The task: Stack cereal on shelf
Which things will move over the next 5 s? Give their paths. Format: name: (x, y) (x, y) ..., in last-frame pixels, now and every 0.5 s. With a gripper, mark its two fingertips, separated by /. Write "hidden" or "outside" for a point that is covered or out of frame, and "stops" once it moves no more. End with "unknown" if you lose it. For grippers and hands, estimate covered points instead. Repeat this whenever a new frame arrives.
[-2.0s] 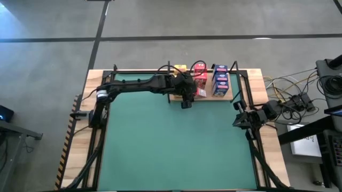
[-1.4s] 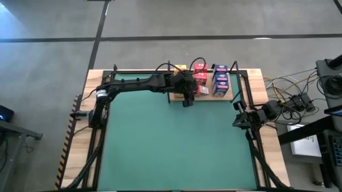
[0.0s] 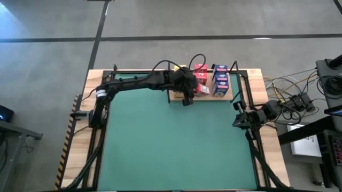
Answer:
red cereal box: (201, 90) (201, 92) (200, 92) (199, 92) (199, 91) (195, 92) (191, 92) stops
robot's left gripper: (196, 86)/(196, 91) (196, 89)/(196, 94) (195, 90)/(196, 95) (194, 89)/(195, 94) (194, 89)/(195, 94) (194, 88)/(196, 94) (195, 87)/(197, 93) (197, 88)/(198, 95) (185, 94)/(185, 101) (162, 89)/(164, 95) (159, 91)/(162, 96)
robot's right gripper: (229, 128)/(229, 128) (229, 128)/(229, 128) (229, 128)/(229, 128) (229, 128)/(229, 128) (229, 128)/(229, 128) (229, 128)/(229, 128) (229, 128)/(229, 128) (226, 122)/(226, 122) (220, 109)/(220, 109) (209, 106)/(209, 106) (197, 96)/(197, 96)

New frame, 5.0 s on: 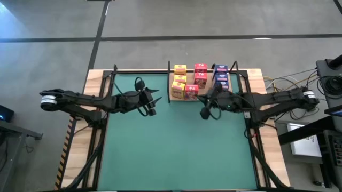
red cereal box: (191, 92) (191, 92) (190, 92) (191, 92) (193, 92) (196, 92) (198, 91) stops
robot's right gripper: (197, 96)/(197, 96) (191, 88)/(191, 88) (190, 86)/(190, 85) (191, 92)/(191, 83) (190, 94)/(190, 86) (192, 92)/(192, 88) (199, 92)/(199, 88) stops

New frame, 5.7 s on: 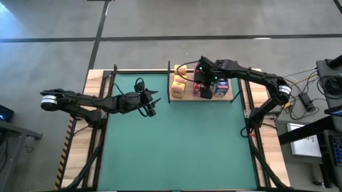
robot's right gripper: (199, 90)/(199, 83) (198, 87)/(199, 80) (195, 88)/(195, 83) (180, 86)/(180, 86) (180, 88)/(180, 88) (182, 89)/(182, 89) (181, 86)/(181, 86) (177, 86)/(177, 86) (177, 85)/(177, 85) (180, 84)/(180, 84) (184, 83)/(184, 83)

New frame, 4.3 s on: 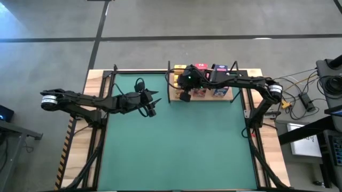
robot's left gripper: (159, 92)/(161, 98) (159, 92)/(161, 98) (159, 92)/(161, 98) (159, 92)/(161, 98) (159, 92)/(161, 98) (159, 92)/(161, 98) (160, 96)/(162, 102) (159, 98)/(160, 104) (149, 98)/(151, 104) (146, 98)/(148, 104) (146, 99)/(148, 105)
robot's right gripper: (178, 84)/(178, 84) (181, 83)/(181, 83) (189, 86)/(189, 86) (188, 87)/(188, 87) (188, 88)/(188, 88) (187, 87)/(187, 87) (187, 92)/(187, 92) (199, 98)/(199, 98) (212, 101)/(212, 101) (218, 103)/(218, 103) (220, 107)/(220, 107)

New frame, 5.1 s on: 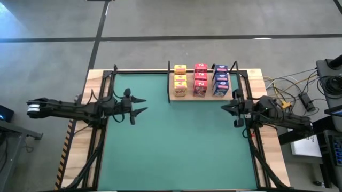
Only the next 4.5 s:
robot's left gripper: (147, 101)/(148, 107) (142, 104)/(143, 110) (134, 103)/(135, 108) stops
robot's right gripper: (219, 108)/(219, 108) (218, 116)/(218, 116) stops

